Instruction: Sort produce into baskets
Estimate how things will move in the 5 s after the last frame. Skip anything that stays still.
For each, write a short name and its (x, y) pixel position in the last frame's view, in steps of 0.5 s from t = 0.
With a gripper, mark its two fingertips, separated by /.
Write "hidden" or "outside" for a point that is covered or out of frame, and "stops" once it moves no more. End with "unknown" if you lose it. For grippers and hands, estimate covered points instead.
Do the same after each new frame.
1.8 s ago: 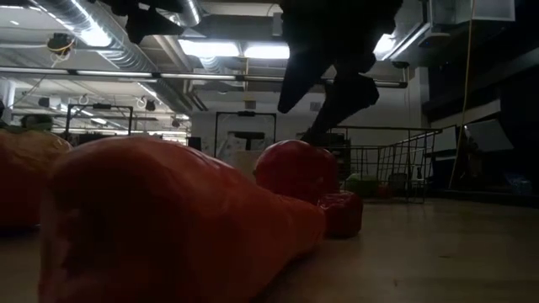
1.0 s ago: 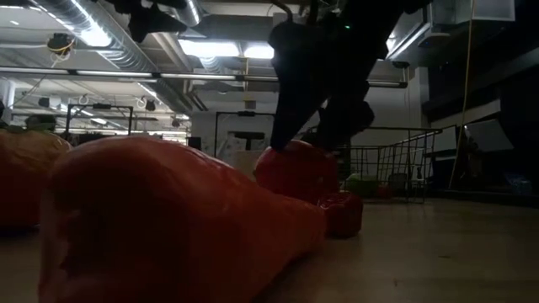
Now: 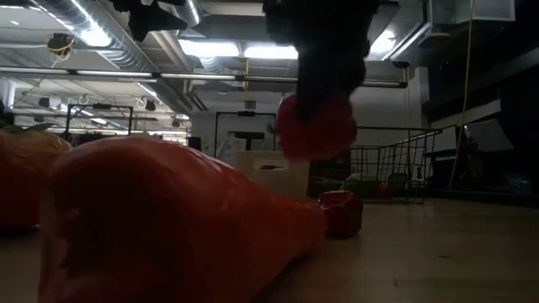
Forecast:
large red bell pepper: (317, 126) (327, 122) (338, 118) (341, 148) (340, 168) (340, 172) (333, 160) (338, 163) (348, 171) (357, 178) (359, 179)
robot's left gripper: (187, 26)/(185, 4) (187, 26)/(185, 4) (187, 26)/(185, 3) (189, 29)/(187, 7) (191, 32)/(189, 11) (191, 32)/(189, 11) (191, 32)/(189, 11) (189, 22)/outside outside (134, 30)/outside (102, 48)/outside
robot's right gripper: (303, 122)/(319, 130) (340, 87)/(341, 84) (342, 111)/(344, 106) (346, 163)/(352, 159) (335, 173)/(343, 167) (335, 173)/(342, 168) (333, 169)/(341, 164) (324, 118)/(335, 117) (333, 100)/(342, 102) (331, 81)/(331, 87) (320, 69)/(320, 77)

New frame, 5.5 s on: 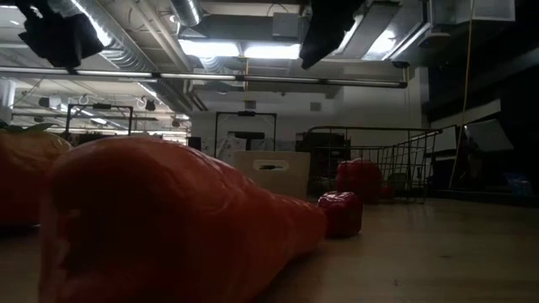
orange fruit with green leaves: (19, 177) (19, 177) (19, 177) (21, 176) (29, 176) (45, 178) (127, 155) (235, 117) (262, 113) (263, 131) (264, 149)
robot's left gripper: (74, 64)/outside (56, 110)/outside (51, 153)/outside (47, 155)/outside (41, 199)/outside (67, 201)/(13, 181) (140, 184)/(132, 167) (247, 124)/(259, 105) (253, 124)/(268, 116) (260, 134)/(277, 128) (258, 154)/(277, 151)
robot's right gripper: (302, 59)/(305, 70) (300, 58)/(303, 69) (300, 58)/(303, 69) (300, 58)/(303, 69) (300, 58)/(303, 69) (300, 58)/(303, 69) (299, 58)/(303, 69) (293, 54)/(298, 66) stops

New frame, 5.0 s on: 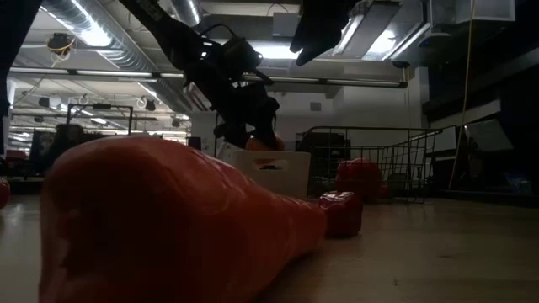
orange fruit with green leaves: (264, 149) (264, 150) (261, 152) (265, 172) hidden hidden hidden hidden hidden hidden hidden
robot's left gripper: (258, 154)/(277, 151) (256, 155)/(276, 150) (253, 157)/(274, 152) (257, 152)/(280, 143) (264, 100)/(276, 85) (212, 110)/(214, 96) (206, 152)/(199, 151) (222, 177)/(220, 181) (222, 188)/(223, 194) (217, 190)/(217, 193) (206, 153)/(206, 153)
robot's right gripper: (292, 53)/(299, 66) (292, 53)/(299, 66) (292, 53)/(299, 66) (292, 53)/(299, 66) (292, 53)/(299, 66) (292, 53)/(299, 66) (292, 53)/(299, 66) (292, 53)/(299, 66) (291, 53)/(298, 66) (295, 52)/(301, 68) (314, 60)/(317, 76)

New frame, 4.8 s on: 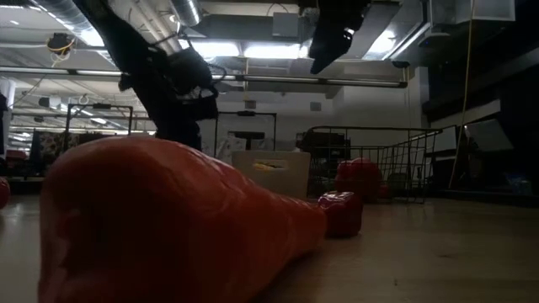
pale yellow vegetable: hidden (236, 87) (276, 66) (321, 86) (330, 118) (330, 150) (333, 169) (335, 176) stops
robot's left gripper: (208, 175)/(207, 178) (229, 104)/(234, 99) (278, 63)/(283, 50) (330, 83)/(338, 73) (328, 115)/(337, 109) (327, 115)/(338, 107) (307, 77)/(317, 65) (238, 27)/outside (218, 2)/outside (217, 5)/outside (216, 8)/outside
robot's right gripper: (310, 59)/(314, 75) (311, 54)/(314, 71) (299, 1)/(304, 27) outside/(304, 24) outside/(304, 25) (304, 1)/(309, 27) outside/(323, 9) (367, 14)/(325, 42) (373, 166)/(313, 158) (377, 226)/(308, 211) (363, 234)/(329, 227)

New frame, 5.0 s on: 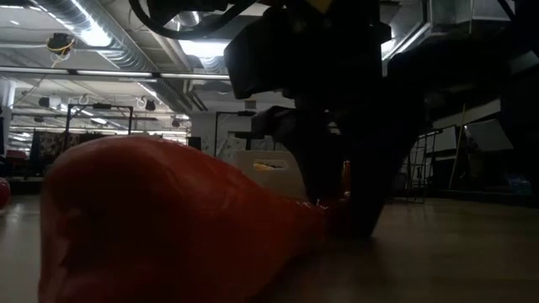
small dark red pepper: (339, 215) (332, 184) (336, 146) (328, 100) (346, 111) (346, 140) (349, 149) (355, 152) stops
robot's left gripper: (216, 8)/outside (214, 11)/outside (209, 18)/outside (204, 29)/outside (206, 34)/(210, 3) (211, 56)/(218, 31) (211, 68)/(219, 45) (172, 93)/(178, 74) (86, 106)/(96, 89) outside/(9, 153) outside/(2, 200)
robot's right gripper: (363, 234)/(329, 227) (349, 200)/(329, 198) (349, 160)/(335, 160) (333, 111)/(326, 113) (359, 114)/(356, 117) (345, 148)/(344, 148) (349, 156)/(348, 156) (354, 159)/(354, 158) stops

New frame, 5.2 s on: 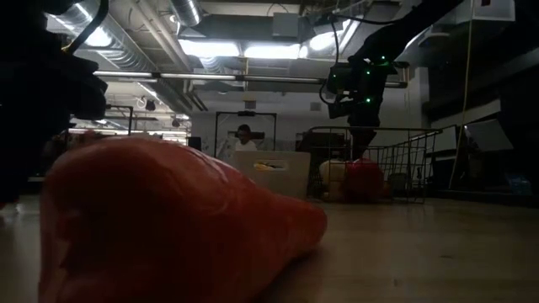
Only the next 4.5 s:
small round red fruit: (1, 193) (1, 193) hidden (287, 108) (269, 131) (266, 136) (263, 140) (263, 164) hidden hidden
robot's left gripper: outside outside (126, 163)/(147, 151) (284, 115)/(296, 101) (267, 135)/(277, 128) (263, 142)/(272, 137) (260, 142)/(269, 138) (256, 144)/(271, 137) (247, 122)/(258, 116) (200, 135)/(206, 132)

